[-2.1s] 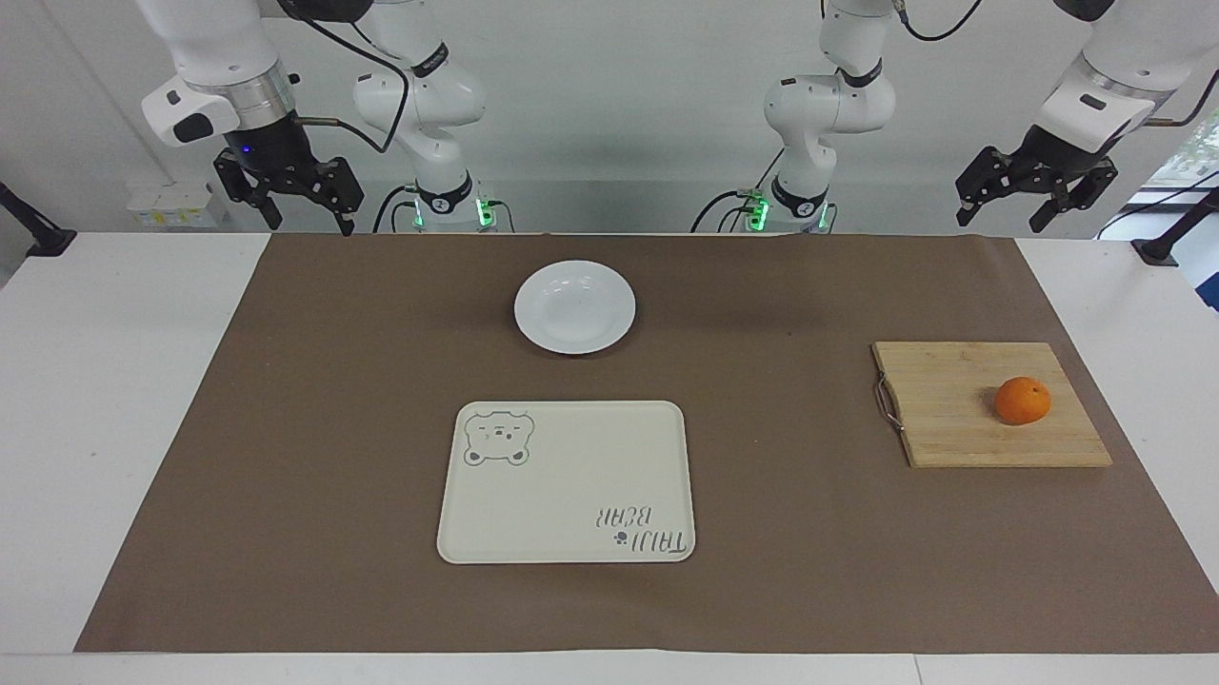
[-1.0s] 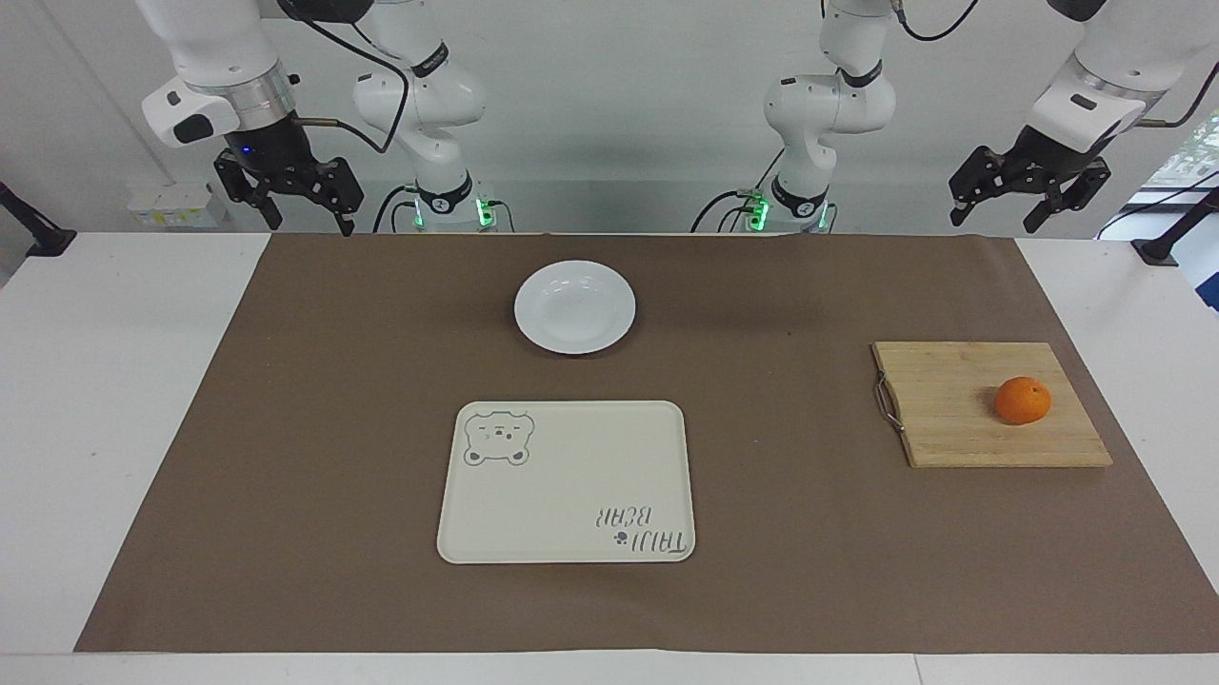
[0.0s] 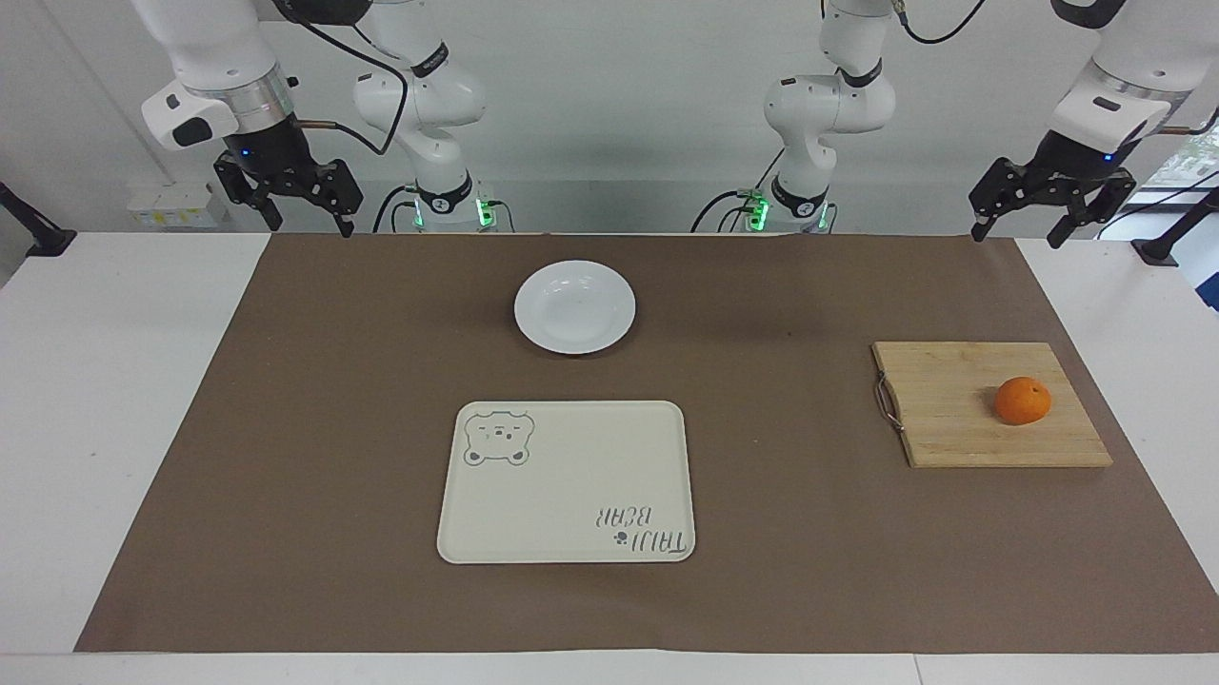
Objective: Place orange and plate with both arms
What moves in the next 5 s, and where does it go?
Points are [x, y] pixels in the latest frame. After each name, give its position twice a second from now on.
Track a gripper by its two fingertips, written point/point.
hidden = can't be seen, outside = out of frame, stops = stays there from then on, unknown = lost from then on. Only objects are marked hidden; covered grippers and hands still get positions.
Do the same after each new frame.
orange: [1023, 400] [1023, 400] [1023, 400] [1023, 400] [1023, 401] [1028, 409] [1015, 399] [928, 380] [782, 356] [655, 329] [591, 302]
robot's left gripper: [983, 237]/[1054, 242] [1012, 278]/[1079, 283] [1027, 323]/[1090, 328] [1015, 370]/[1072, 375] [1000, 394]/[1055, 399] [1008, 410]/[1053, 414] [1006, 405]/[1054, 413] [918, 372]/[966, 382] [760, 356]/[804, 366] [629, 329]/[670, 339] [561, 295]/[599, 304]

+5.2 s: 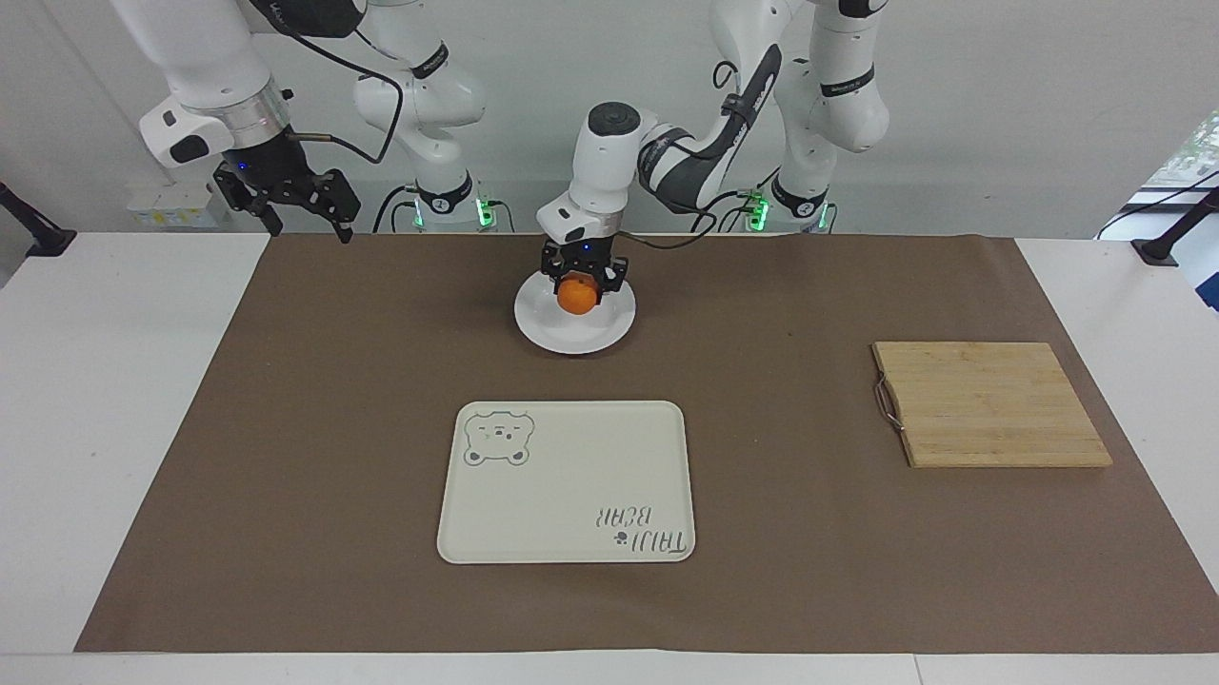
robot's left gripper: [556, 293]/[594, 302] [549, 300]/[586, 308] [549, 302]/[592, 311] [573, 306]/[622, 312] [671, 332]/[723, 336] [813, 328]/[871, 336] [935, 290]/[1004, 295] [972, 269]/[1044, 272] [977, 263]/[1046, 265] [970, 257]/[1039, 261] [969, 253]/[1039, 257]
robot's right gripper: [280, 230]/[345, 238] [280, 230]/[345, 238] [280, 230]/[345, 238] [280, 230]/[345, 238] [280, 230]/[345, 238] [281, 230]/[346, 237] [293, 240]/[360, 239] [383, 291]/[437, 281] [464, 317]/[506, 303] [497, 318]/[532, 302] [510, 318]/[542, 304]

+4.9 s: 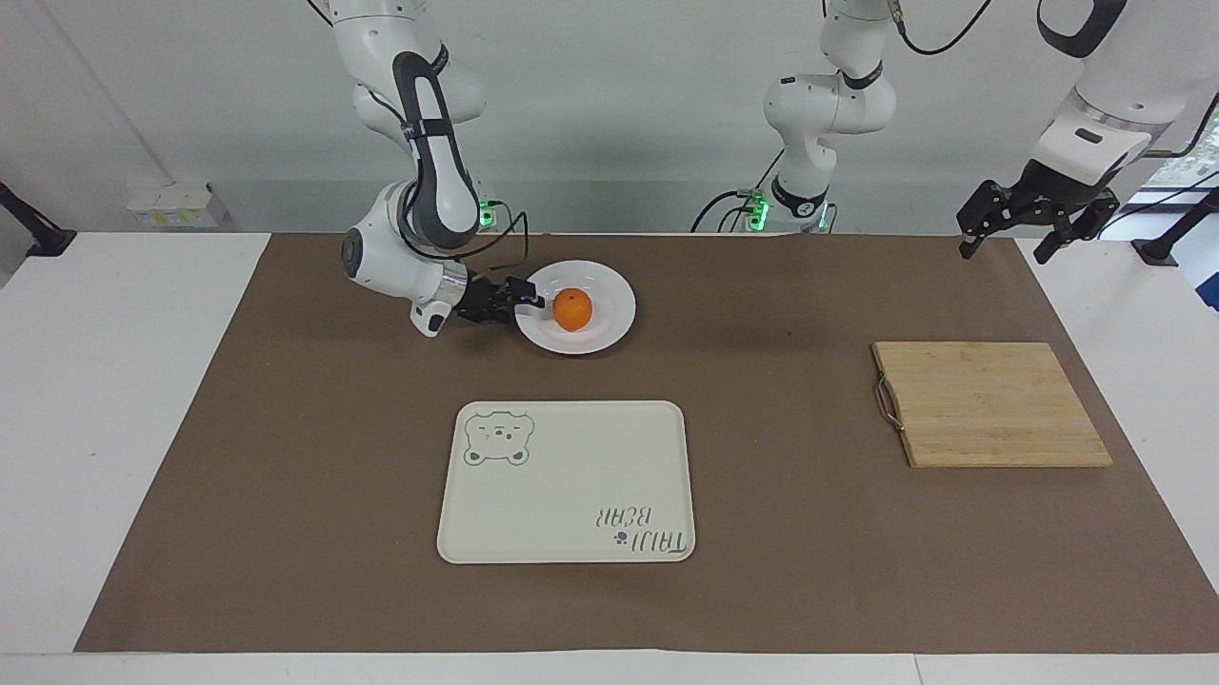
orange: [571, 308] [577, 308] [583, 307] [588, 316] [599, 342] [601, 376] [592, 416] [582, 454] [575, 475] [575, 464] [573, 462]
white plate: [575, 306] [579, 306] [585, 305] [589, 313] [599, 338] [601, 374] [593, 413] [584, 450] [575, 470] [577, 460] [576, 459]
robot's right gripper: [509, 318]/[541, 305] [526, 305]/[546, 296] [537, 298]/[540, 297] [537, 303]/[538, 302] [547, 326]/[548, 325] [550, 357]/[551, 356] [532, 395]/[534, 394] [532, 426]/[533, 425] [523, 447]/[524, 446] [524, 440]/[526, 439] [505, 440]/[521, 433]

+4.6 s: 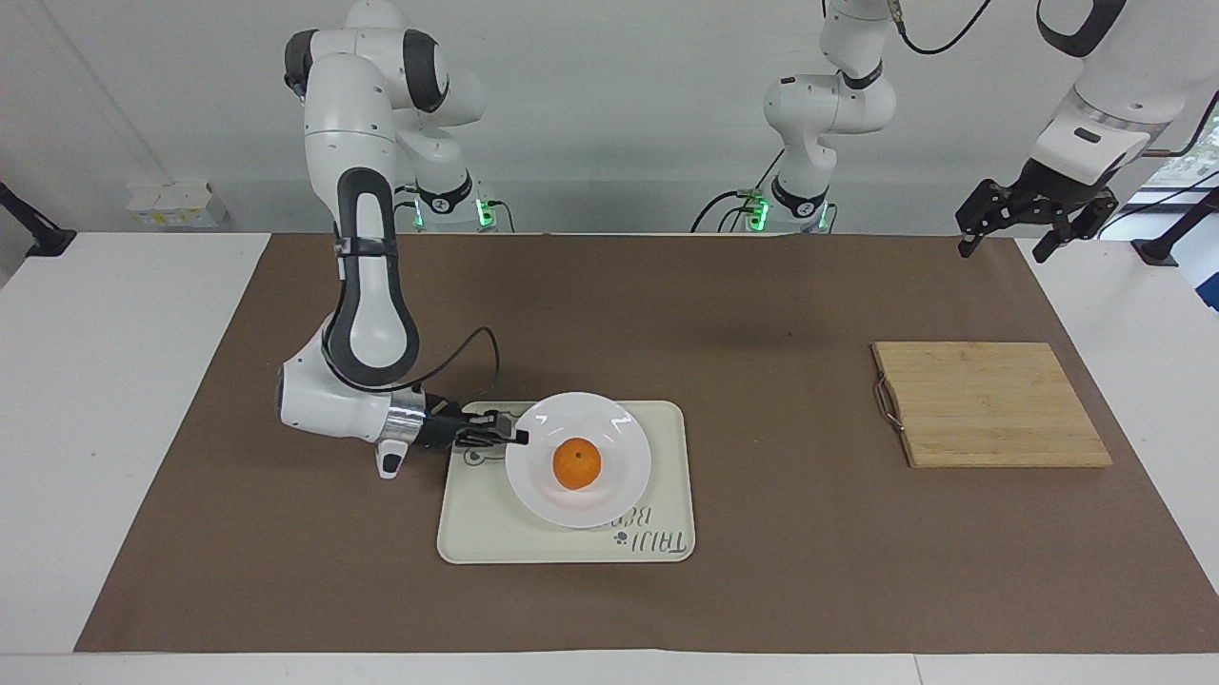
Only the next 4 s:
robot's right gripper: [524, 439]/[526, 439] [499, 439]/[519, 430] [438, 429]/[478, 409] [381, 394]/[441, 383] [297, 351]/[361, 350] [256, 253]/[324, 257] [261, 237]/[330, 240] [252, 226]/[322, 230] [259, 220]/[329, 222]

